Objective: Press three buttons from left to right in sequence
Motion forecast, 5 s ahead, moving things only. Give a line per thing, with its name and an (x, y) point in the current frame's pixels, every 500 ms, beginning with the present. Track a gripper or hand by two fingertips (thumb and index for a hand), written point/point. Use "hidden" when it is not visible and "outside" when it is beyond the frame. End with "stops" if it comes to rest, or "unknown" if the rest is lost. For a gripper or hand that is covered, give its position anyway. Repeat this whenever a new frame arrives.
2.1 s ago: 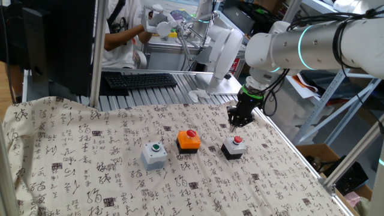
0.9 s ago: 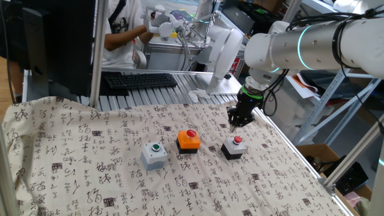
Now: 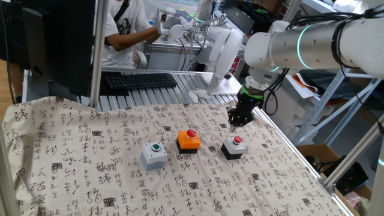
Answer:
human hand on the left: (160, 25)/(164, 29) (158, 25)/(163, 28) (156, 24)/(161, 27) (154, 23)/(159, 27) (149, 22)/(154, 26) (146, 22)/(150, 26) (144, 22)/(148, 26) (143, 22)/(147, 26) (143, 22)/(147, 26) (146, 22)/(150, 26) (153, 23)/(158, 27)
gripper: (231, 132)/(231, 132) (231, 132)/(231, 132) (229, 132)/(229, 132) (223, 132)/(223, 132) (215, 132)/(215, 132) (210, 131)/(210, 131) (206, 130)/(206, 130) stops

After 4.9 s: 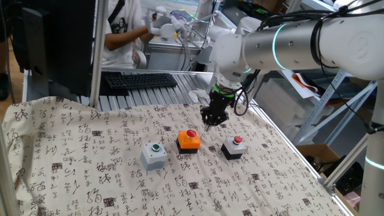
human hand on the left: (152, 23)/(157, 26) (157, 24)/(161, 28) (160, 25)/(164, 28) (158, 24)/(162, 28) (156, 23)/(160, 27) (154, 24)/(158, 27) (152, 24)/(157, 28) stops
gripper: (205, 131)/(205, 131) (206, 131)/(206, 131) (205, 131)/(205, 131) (202, 131)/(202, 131) (196, 130)/(196, 130) (193, 129)/(193, 129) (191, 130)/(191, 130) (191, 131)/(191, 131) stops

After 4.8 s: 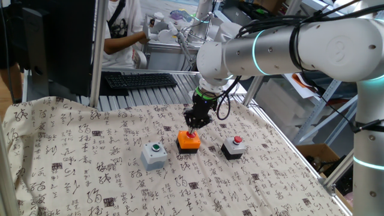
human hand on the left: (150, 28)/(154, 31) (151, 24)/(156, 28) (153, 21)/(157, 25) (153, 21)/(157, 25) (153, 21)/(157, 25) (154, 22)/(158, 25) (157, 23)/(161, 27) (160, 24)/(164, 28) (159, 24)/(163, 28) (158, 24)/(163, 27) (155, 23)/(159, 26)

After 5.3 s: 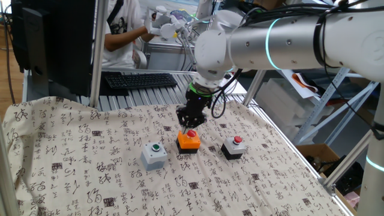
gripper: (182, 134)/(182, 134) (177, 138)/(177, 138) (173, 141)/(173, 141) (173, 142)/(173, 142) (173, 142)/(173, 142) (173, 142)/(173, 142) (173, 142)/(173, 142) (173, 142)/(173, 142) (173, 142)/(173, 142) (172, 142)/(172, 142) (165, 143)/(165, 143)

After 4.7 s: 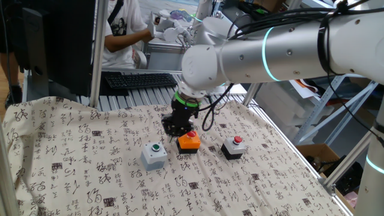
human hand on the left: (155, 26)/(159, 30) (151, 27)/(156, 30) (149, 27)/(153, 31) (148, 28)/(152, 31) (148, 28)/(152, 32) stops
gripper: (169, 142)/(169, 142) (162, 144)/(162, 144) (158, 145)/(158, 145) (157, 146)/(157, 146) stops

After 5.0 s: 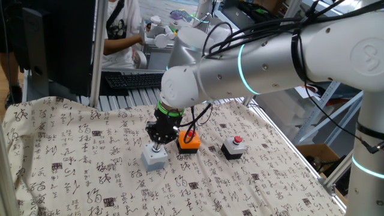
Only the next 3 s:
human hand on the left: (147, 31)/(151, 35) (147, 30)/(152, 33) (148, 28)/(152, 31) (149, 26)/(153, 30) (155, 25)/(159, 28) (159, 34)/(162, 37) (161, 76)/(158, 80)
gripper: (156, 148)/(156, 148) (155, 147)/(155, 147) (156, 146)/(156, 146) (158, 144)/(158, 144) (167, 141)/(167, 141) (174, 139)/(174, 139) (174, 138)/(174, 138)

